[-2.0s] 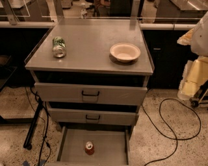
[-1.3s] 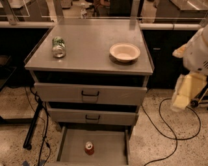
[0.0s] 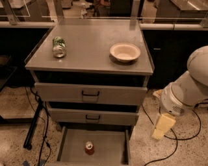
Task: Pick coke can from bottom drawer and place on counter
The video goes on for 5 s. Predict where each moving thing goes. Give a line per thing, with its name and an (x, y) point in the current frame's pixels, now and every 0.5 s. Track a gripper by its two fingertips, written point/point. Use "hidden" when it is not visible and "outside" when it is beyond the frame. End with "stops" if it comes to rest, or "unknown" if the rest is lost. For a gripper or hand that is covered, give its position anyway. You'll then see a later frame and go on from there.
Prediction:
robot gripper: (154, 138)/(153, 94) (153, 143)/(152, 99) (144, 148)/(144, 106) (142, 149)/(142, 109) (136, 155)/(137, 117) (132, 156)/(135, 118) (124, 158)/(130, 123) (123, 159)/(129, 124) (120, 162)/(126, 129) (118, 165)/(123, 133) (115, 165)/(122, 136)

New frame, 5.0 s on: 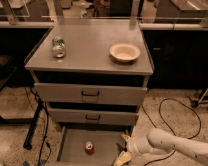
robot gripper: (115, 165)/(122, 136) (113, 165)/(121, 137) (108, 165)/(116, 138) (104, 165)/(113, 138) (102, 165)/(111, 139) (98, 160)/(108, 136) (91, 159)/(102, 136) (90, 159)/(101, 137) (87, 160)/(98, 138) (86, 158)/(97, 137) (86, 155)/(95, 137)

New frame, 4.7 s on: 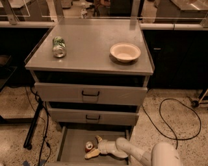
red coke can: (89, 148) (90, 147) (90, 146) (90, 146) (91, 144) (93, 142) (93, 143) (93, 143) (96, 141) (97, 138) (99, 134)
robot gripper: (85, 157)/(96, 137) (86, 153)/(94, 138) (86, 150)/(92, 139) (86, 149)/(92, 139) (87, 148)/(93, 138) (88, 146)/(94, 137) (88, 146)/(94, 137) (89, 146)/(95, 137) (91, 144)/(98, 135) (92, 140)/(99, 131) (94, 136)/(101, 127)

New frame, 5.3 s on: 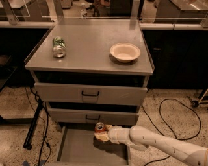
red coke can: (100, 132) (103, 128) (106, 123) (106, 121) (107, 113) (106, 109) (107, 107) (102, 95) (101, 92) (100, 82) (97, 66)
robot gripper: (95, 134)/(102, 125) (97, 131)/(105, 121) (100, 126)/(108, 116) (100, 124)/(108, 114) (100, 118)/(109, 107) (100, 114)/(108, 102) (100, 112)/(108, 99) (95, 101)/(104, 87) (93, 98)/(103, 83) (92, 88)/(102, 73) (89, 74)/(100, 57)

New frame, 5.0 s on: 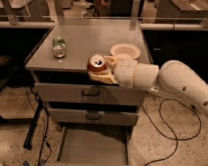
red coke can: (97, 66) (92, 59) (88, 53) (84, 47) (83, 42) (83, 44) (84, 45) (85, 47) stops
robot gripper: (89, 74)/(100, 57) (86, 67)/(97, 50) (83, 59)/(93, 44) (81, 52)/(90, 38) (79, 47)/(88, 34) (79, 48)/(88, 36) (81, 49)/(89, 38) (82, 50)/(90, 39) stops

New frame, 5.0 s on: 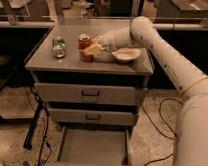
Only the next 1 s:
robot gripper: (83, 51)/(90, 40) (83, 56)/(93, 38) (84, 60)/(96, 36)

